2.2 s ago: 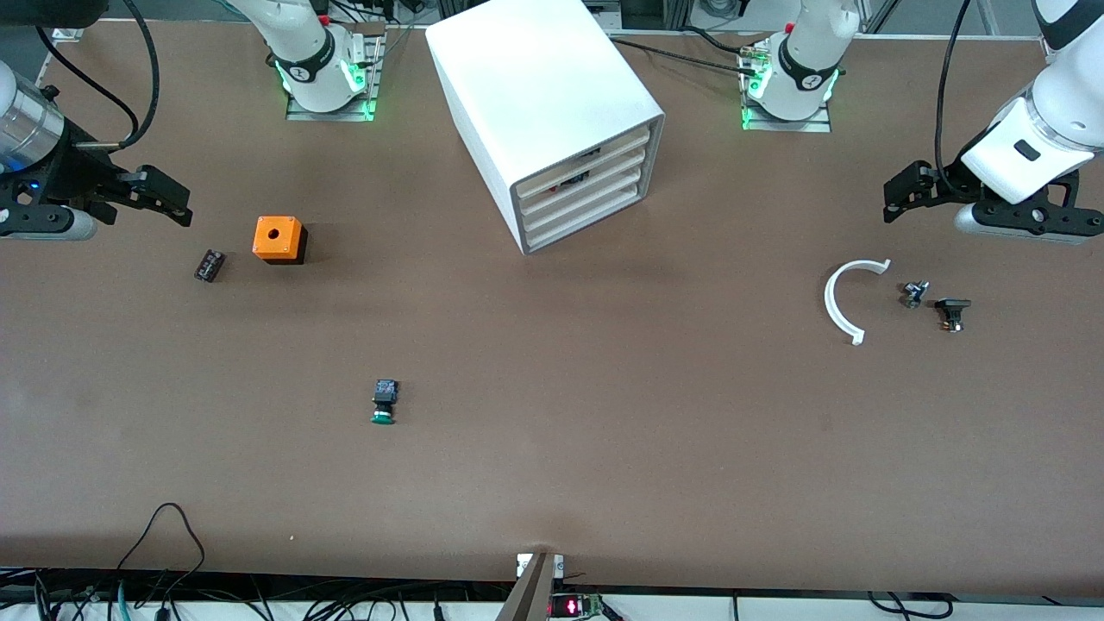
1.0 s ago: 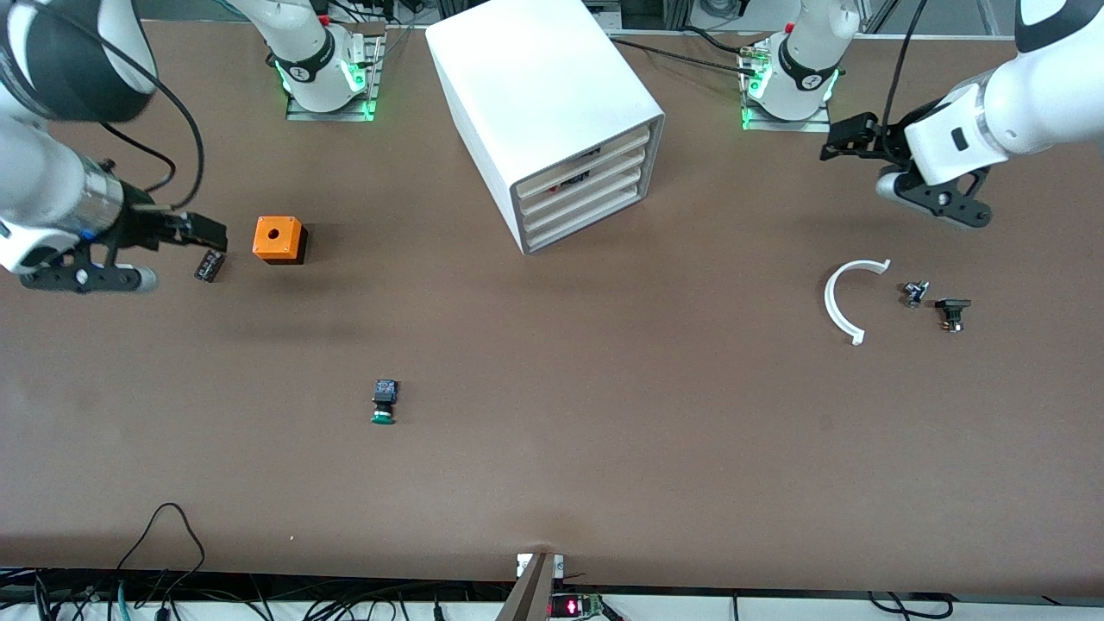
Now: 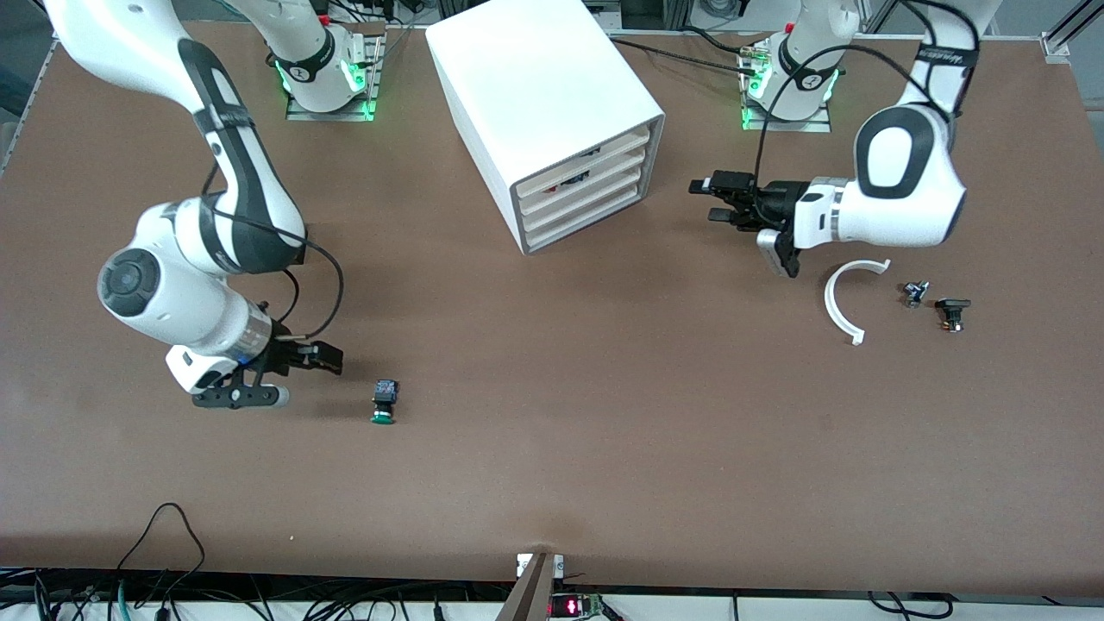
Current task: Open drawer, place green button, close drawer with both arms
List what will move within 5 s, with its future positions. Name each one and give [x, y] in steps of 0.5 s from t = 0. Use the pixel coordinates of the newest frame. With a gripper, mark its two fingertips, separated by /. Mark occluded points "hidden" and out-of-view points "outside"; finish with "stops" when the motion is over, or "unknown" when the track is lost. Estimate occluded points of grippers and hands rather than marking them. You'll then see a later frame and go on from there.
green push button: [385, 402] [385, 402] [385, 402] [388, 401] [379, 398] [375, 379] [388, 354] [482, 324] [569, 296] [596, 287] [618, 280]
white drawer: [557, 160] [557, 160] [557, 160] [557, 160] [557, 160] [566, 171] [580, 188] [597, 214] [612, 238] stops
robot's left gripper: [690, 188]/[708, 214] [655, 201]/[660, 226] [634, 197]/[637, 217] [620, 188]/[623, 202] [607, 180]/[608, 188] [606, 182]/[606, 186] [633, 217]/[633, 221] [658, 255]/[659, 258] [676, 263]/[680, 273] [698, 263]/[714, 276] [718, 268]/[748, 270]
robot's right gripper: [287, 371]/[336, 370] [335, 397]/[379, 399] [354, 400]/[397, 402] [378, 399]/[401, 400] [370, 396]/[390, 397] [350, 367]/[371, 370] [377, 343]/[398, 352] [473, 326]/[491, 341] [570, 282]/[584, 298] [610, 268]/[620, 284] [618, 269]/[627, 285]

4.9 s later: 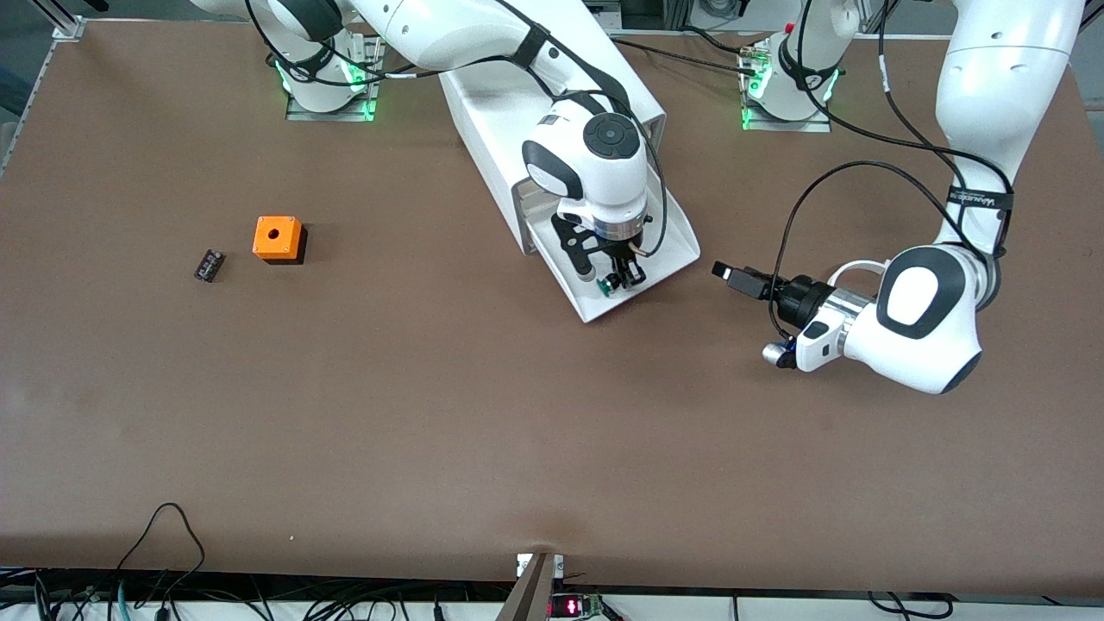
green push button: [618, 279] [619, 281] [619, 281] [619, 281] [619, 281] [616, 278] [598, 255] [574, 218] [568, 208] stops
white drawer: [612, 238] [612, 238] [612, 238] [612, 238] [612, 238] [608, 234] [590, 210] [567, 175] [560, 165] stops
robot's left gripper: [714, 266]/[741, 271] [722, 259]/[767, 260] [755, 279]/[808, 283] [705, 315]/[754, 304] [646, 306]/[688, 291] [642, 302]/[682, 285] [612, 273]/[651, 256] [585, 237]/[625, 221] [579, 218]/[620, 203] [578, 215]/[618, 201] [587, 221]/[630, 208]
robot's right gripper: [619, 268]/[627, 284] [615, 261]/[632, 293] [579, 300]/[597, 343] [461, 335]/[485, 382] [339, 344]/[382, 372] [215, 330]/[271, 336] [146, 278]/[210, 281] [94, 230]/[161, 231] [95, 222]/[163, 221] stops

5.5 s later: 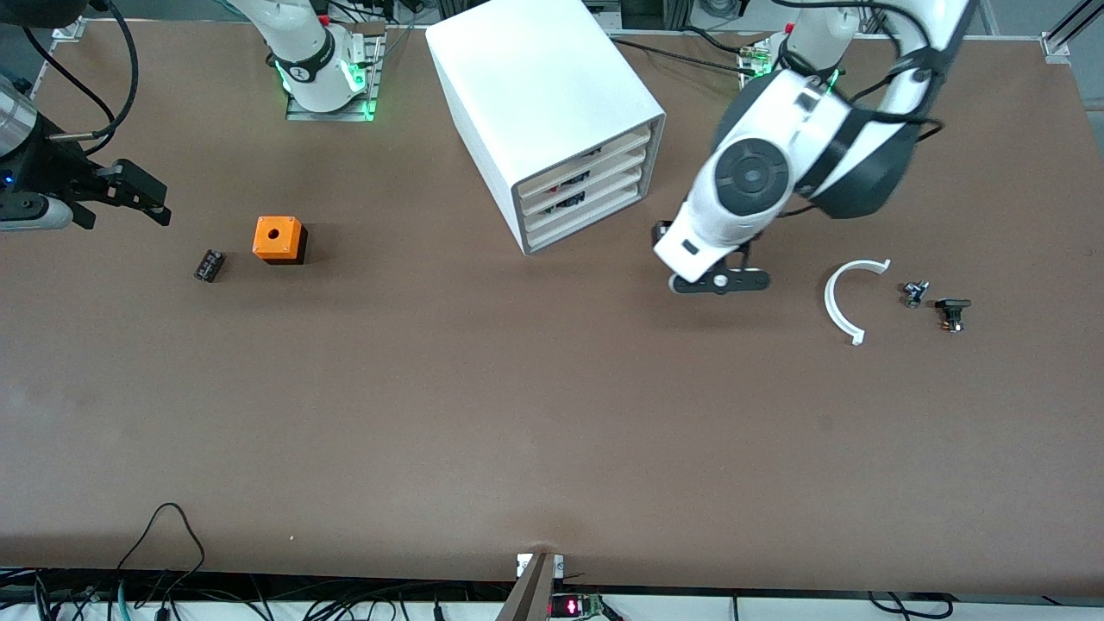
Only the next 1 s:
robot's left gripper: [670, 241]/[726, 238] [819, 257]/[883, 266] [896, 243]/[966, 251]

